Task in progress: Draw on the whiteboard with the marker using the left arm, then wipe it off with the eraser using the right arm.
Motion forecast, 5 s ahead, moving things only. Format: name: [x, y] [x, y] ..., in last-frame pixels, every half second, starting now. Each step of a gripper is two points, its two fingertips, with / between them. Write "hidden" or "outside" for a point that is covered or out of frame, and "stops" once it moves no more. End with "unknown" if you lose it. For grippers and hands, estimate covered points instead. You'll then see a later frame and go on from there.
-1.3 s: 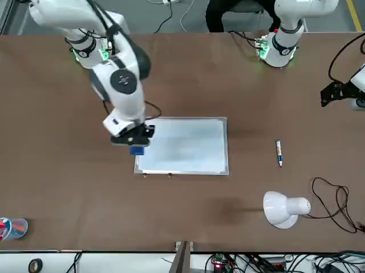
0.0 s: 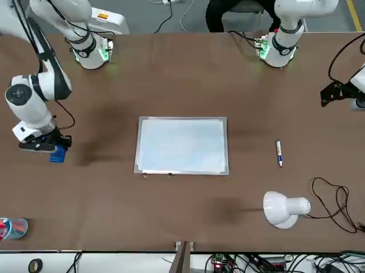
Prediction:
blue eraser: [59, 152] [62, 153] [64, 154] stops
left gripper: [51, 150]/[66, 151] [54, 151]/[69, 152] [57, 151]/[71, 152] [59, 152]/[73, 153] [55, 152]/[73, 153] [52, 153]/[73, 153] [43, 154]/[66, 152] [17, 152]/[40, 151] outside outside outside

